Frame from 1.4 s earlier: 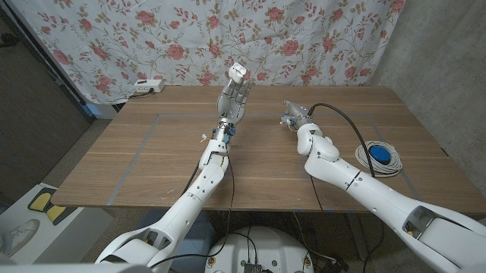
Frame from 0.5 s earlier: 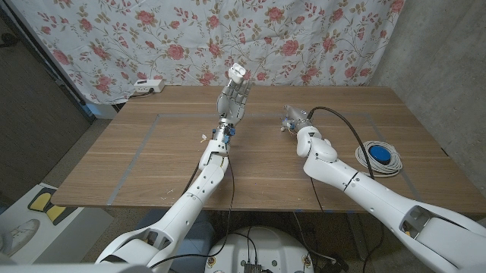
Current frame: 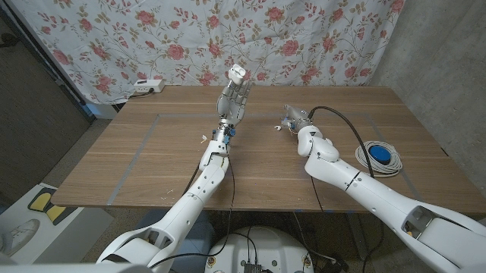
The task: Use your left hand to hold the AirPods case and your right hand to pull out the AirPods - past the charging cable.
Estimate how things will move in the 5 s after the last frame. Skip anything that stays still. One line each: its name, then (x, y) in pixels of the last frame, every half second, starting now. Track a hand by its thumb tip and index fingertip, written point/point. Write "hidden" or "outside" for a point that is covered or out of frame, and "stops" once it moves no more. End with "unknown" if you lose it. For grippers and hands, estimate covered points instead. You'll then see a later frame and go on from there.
right robot hand: (283, 124)/(285, 119) (282, 122)/(285, 118) (282, 121)/(285, 117) (282, 120)/(285, 115) (280, 116)/(283, 112) (280, 109)/(283, 105) (283, 97)/(285, 92) (288, 83)/(290, 78) (284, 76)/(286, 71) (277, 70)/(279, 66) (269, 66)/(271, 61)

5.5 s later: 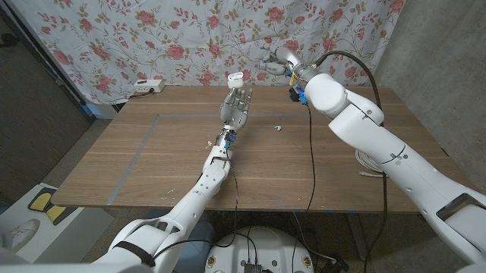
white AirPods case: (235, 80) (237, 79) (240, 79) (244, 80) (247, 81) (249, 82) stops
left robot hand: (235, 89)/(238, 88) (235, 87)/(240, 86) (238, 87)/(242, 87) (241, 88)/(245, 88) (244, 88)/(247, 88) stops
right robot hand: (257, 66)/(260, 61) (254, 65)/(257, 61) (252, 65)/(256, 60) (250, 65)/(254, 60) (248, 64)/(251, 60) (243, 66)/(246, 61) (242, 69)/(245, 64) (242, 71)/(246, 66) (243, 72)/(248, 67) stops

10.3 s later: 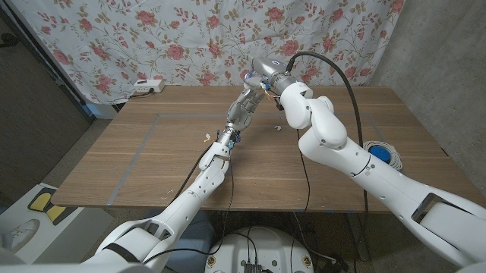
right robot hand: (245, 80)/(248, 76) (246, 81)/(248, 76) (246, 82)/(248, 76) (247, 81)/(249, 76) (248, 80)/(251, 75) (250, 77)/(253, 72) (253, 74)/(256, 69) (256, 71)/(260, 67) (263, 74)/(266, 69) (269, 77)/(273, 72) (276, 80)/(280, 76)

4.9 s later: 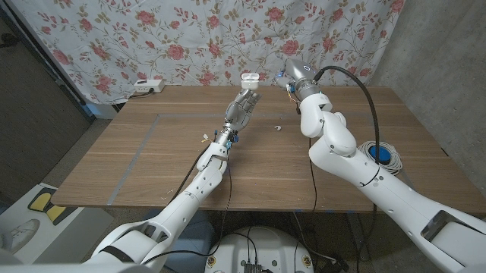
white AirPods case: (250, 81) (250, 81) (250, 81) (249, 81) (248, 82) (247, 83) (247, 84) (246, 85) (242, 87) (234, 93) (212, 110)
right robot hand: (275, 79)/(279, 74) (280, 86)/(284, 82) (285, 93)/(289, 89) (288, 99)/(291, 95) (287, 101)/(291, 97) (287, 103)/(290, 99) (286, 105)/(290, 101) (286, 106)/(290, 102) (286, 107)/(290, 104) stops

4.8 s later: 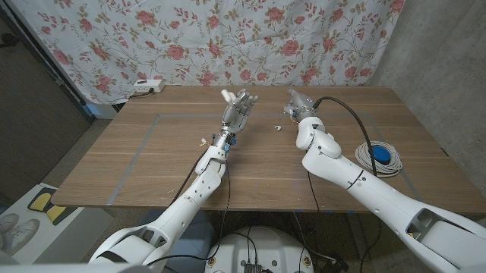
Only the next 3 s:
white AirPods case: (229, 96) (187, 131) stops
right robot hand: (285, 109)/(289, 105) (282, 111)/(286, 108) (281, 114)/(286, 111) (283, 120)/(287, 117) (283, 125)/(287, 121) (281, 127)/(285, 121) (281, 127)/(282, 120)

